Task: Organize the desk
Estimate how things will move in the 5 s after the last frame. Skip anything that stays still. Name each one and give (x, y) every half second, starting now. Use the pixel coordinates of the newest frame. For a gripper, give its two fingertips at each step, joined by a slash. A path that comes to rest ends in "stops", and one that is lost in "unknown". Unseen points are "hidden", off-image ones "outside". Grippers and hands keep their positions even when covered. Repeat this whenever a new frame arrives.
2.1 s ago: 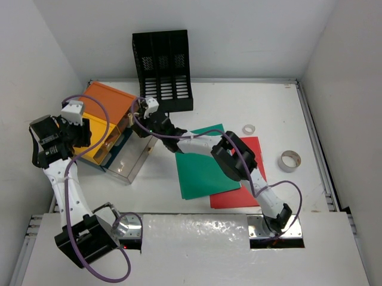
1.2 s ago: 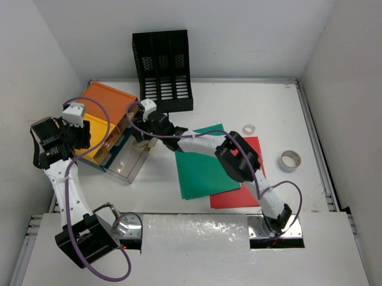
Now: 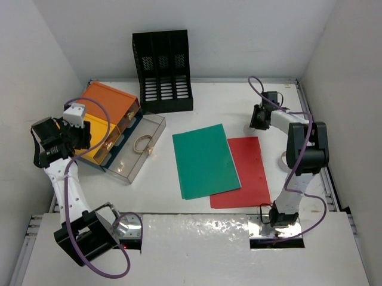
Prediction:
small clear tape roll: (249, 129) (249, 129) (224, 119) (157, 131) (116, 150) (119, 154) (122, 158) stops
wide grey tape roll: (289, 161) (289, 161) hidden hidden (289, 161) (289, 161) (289, 161) (289, 161) (289, 161) (287, 164) (208, 137)
robot's left gripper: (80, 133)/(91, 135) (79, 134)/(90, 136) (79, 134)/(90, 136) (77, 134)/(89, 136) (68, 134)/(80, 135) (69, 135)/(81, 136) (71, 136)/(82, 137) (75, 136)/(86, 137) (80, 136)/(91, 138) stops
robot's right gripper: (251, 127)/(256, 128) (254, 129)/(256, 129) (243, 125)/(244, 125) (147, 110)/(147, 110) (122, 146)/(123, 145) (127, 153)/(128, 152) (123, 156)/(132, 146) (222, 105)/(243, 105) (277, 151)/(293, 157) (277, 161)/(278, 162) (220, 124)/(221, 124)

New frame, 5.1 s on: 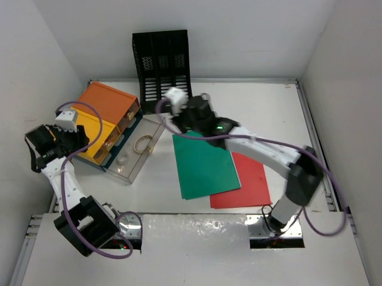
small clear tape roll: (122, 159) (122, 159) hidden hidden (122, 159) (122, 159) (114, 154) hidden hidden hidden hidden
wide grey tape roll: (180, 127) (130, 150) (125, 159) (125, 161) (125, 160) (125, 160) (116, 154) hidden hidden hidden hidden
clear plastic drawer: (134, 148) (134, 148) (134, 148) (134, 148) (134, 148) (134, 148) (124, 143) (110, 135) stops
robot's left gripper: (78, 137)/(88, 138) (66, 140)/(76, 140) (66, 141)/(77, 141) (66, 141)/(77, 141) (67, 139)/(79, 140) (65, 129)/(80, 130) (67, 132)/(81, 133) (68, 130)/(82, 132) (68, 129)/(82, 132) (66, 128)/(80, 130) (72, 108)/(87, 113)
robot's right gripper: (173, 120)/(174, 119) (124, 149)/(124, 149) (122, 160)/(122, 159) (120, 165)/(124, 151) (128, 141)/(129, 138) (152, 164)/(153, 163) (133, 160)/(134, 159) (120, 149)/(120, 149) (120, 148)/(121, 147) (164, 126)/(180, 114) (225, 152)/(240, 154)

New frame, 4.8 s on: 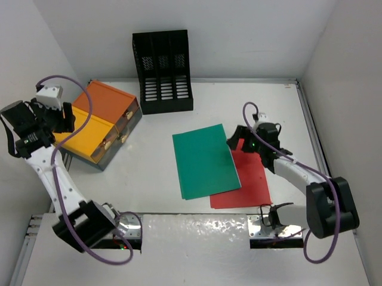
green folder: (205, 161) (203, 161) (201, 161) (198, 159) (195, 158) (200, 135) (206, 93) (185, 49) (180, 37) (174, 44) (172, 49)
robot's left gripper: (59, 114)/(75, 116) (140, 121)/(148, 128) (166, 153)/(170, 161) (170, 157)/(173, 164) (168, 156)/(171, 163) (163, 131)/(168, 143) (124, 113)/(136, 121) (103, 109)/(117, 114) (102, 111)/(116, 115) stops
robot's right gripper: (226, 141)/(243, 143) (221, 157)/(234, 159) (213, 160)/(225, 160) (210, 156)/(219, 156) (207, 156)/(209, 156) (207, 146)/(209, 145) (216, 102)/(219, 101) (198, 60)/(201, 59) (186, 51)/(189, 51) (176, 53)/(179, 52) (172, 62)/(174, 61)

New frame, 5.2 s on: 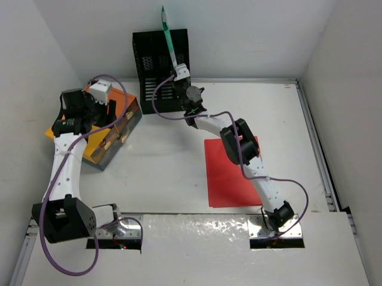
green folder: (172, 51) (172, 52) (172, 54) (177, 58) (177, 58) (171, 54) (178, 44) (179, 55) (180, 62) (189, 60) (192, 61)
robot's right gripper: (173, 65)/(175, 64) (175, 68)/(177, 68) (174, 80)/(184, 76) (170, 54)/(178, 51) (173, 53)/(176, 51) (167, 55)/(171, 54) (174, 40)/(178, 40) (178, 59)/(181, 58) (182, 75)/(185, 75) (193, 76)/(196, 76) (184, 73)/(199, 72)

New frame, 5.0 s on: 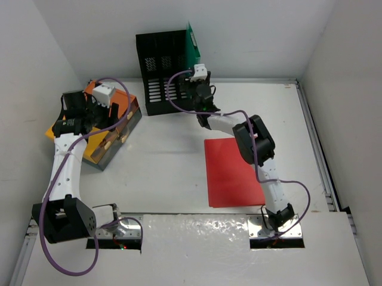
red folder: (235, 172) (235, 172) (235, 172) (233, 171) (206, 170) (201, 165) (201, 163) (201, 162) (201, 159) (200, 157) (197, 157)
robot's left gripper: (106, 115)/(119, 120) (112, 117)/(124, 124) (172, 142)/(177, 154) (190, 162)/(195, 172) (192, 159)/(196, 171) (203, 179)/(200, 195) (217, 184)/(214, 200) (216, 188)/(214, 199) (213, 193)/(213, 194) (214, 183)/(214, 185) (213, 184)/(212, 186)
robot's right gripper: (183, 75)/(199, 73) (230, 80)/(252, 78) (248, 150)/(266, 156) (243, 155)/(257, 160) (231, 162)/(231, 162) (227, 159)/(227, 160) (227, 157)/(228, 158) (227, 156)/(227, 157) (228, 156)/(229, 156) (222, 160)/(231, 166) (216, 158)/(216, 159)

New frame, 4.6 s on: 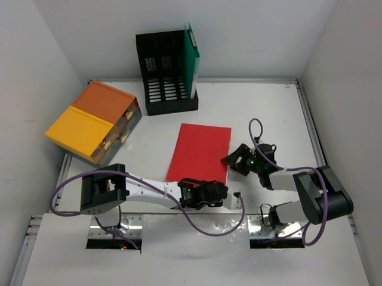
red folder: (200, 157) (197, 157) (215, 147) (247, 109) (235, 64) (178, 35) (168, 41) (166, 47) (162, 53) (160, 56) (159, 54)
robot's left gripper: (214, 183)/(214, 185) (213, 181)/(212, 189) (195, 143)/(200, 167) (148, 116)/(165, 133) (116, 109)/(138, 120) (101, 110)/(125, 118) (104, 113)/(127, 121) (104, 113)/(127, 122) (105, 114)/(127, 123) (107, 117)/(129, 126) (107, 117)/(129, 127)
robot's right gripper: (222, 160)/(229, 166) (215, 158)/(216, 159) (229, 149)/(230, 149) (259, 113)/(261, 113) (243, 69)/(245, 69) (187, 38)/(189, 37) (173, 50)/(175, 50) (167, 63)/(169, 62) (163, 69)/(165, 68) (163, 73)/(165, 73) (159, 71)/(161, 70)

